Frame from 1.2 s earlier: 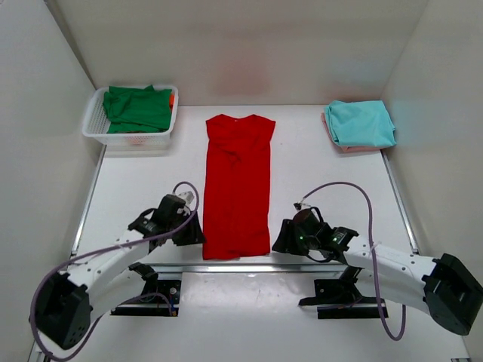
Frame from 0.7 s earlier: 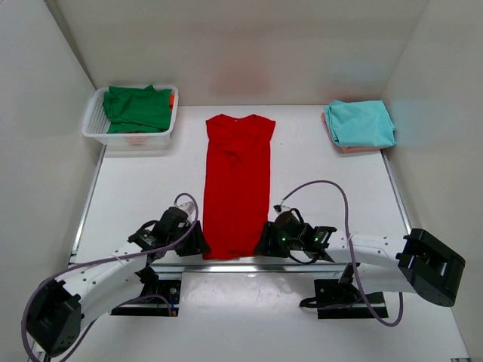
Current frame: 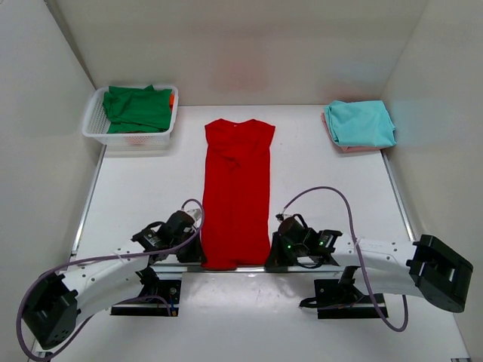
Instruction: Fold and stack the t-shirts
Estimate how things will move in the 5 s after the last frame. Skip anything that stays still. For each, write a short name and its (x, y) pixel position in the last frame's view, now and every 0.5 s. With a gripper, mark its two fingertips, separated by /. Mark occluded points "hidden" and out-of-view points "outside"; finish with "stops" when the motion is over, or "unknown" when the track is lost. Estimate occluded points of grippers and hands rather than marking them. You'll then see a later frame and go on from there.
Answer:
red t-shirt: (238, 193) (238, 175) (239, 169) (239, 167) (239, 168) (240, 177) (244, 194) (245, 178) (244, 170) (244, 169) (259, 158)
robot's left gripper: (205, 259)/(205, 259) (208, 217)/(208, 217) (206, 177)/(211, 175) (200, 192)/(211, 187) (200, 211)/(211, 207) (210, 212)/(210, 212) (210, 242)/(210, 242) (210, 179)/(211, 178) (198, 142)/(209, 135) (219, 168)/(229, 163) (215, 167)/(225, 161)
robot's right gripper: (266, 265)/(266, 265) (263, 225)/(263, 225) (265, 179)/(265, 179) (273, 187)/(283, 189) (265, 213)/(273, 216) (261, 215)/(261, 215) (273, 250)/(273, 250) (274, 181)/(274, 182) (278, 146)/(291, 151) (260, 166)/(274, 172) (266, 159)/(267, 159)

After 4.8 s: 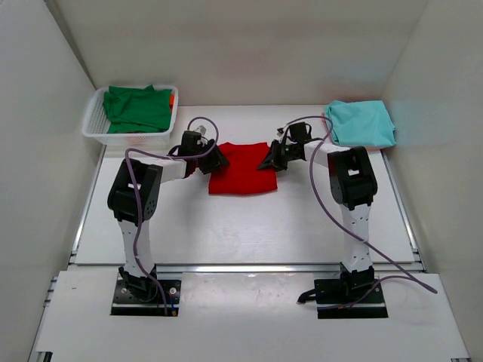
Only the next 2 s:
red t-shirt: (243, 168) (285, 142) (335, 127) (363, 122) (364, 120)
robot's left gripper: (219, 167)/(229, 162) (205, 162)/(216, 156) (204, 172)/(215, 166) (206, 176)/(218, 171) (204, 181)/(222, 173)
robot's right gripper: (259, 169)/(259, 169) (299, 132)/(301, 132) (378, 92)/(379, 92) (376, 116)/(377, 115) (378, 104)/(404, 102)

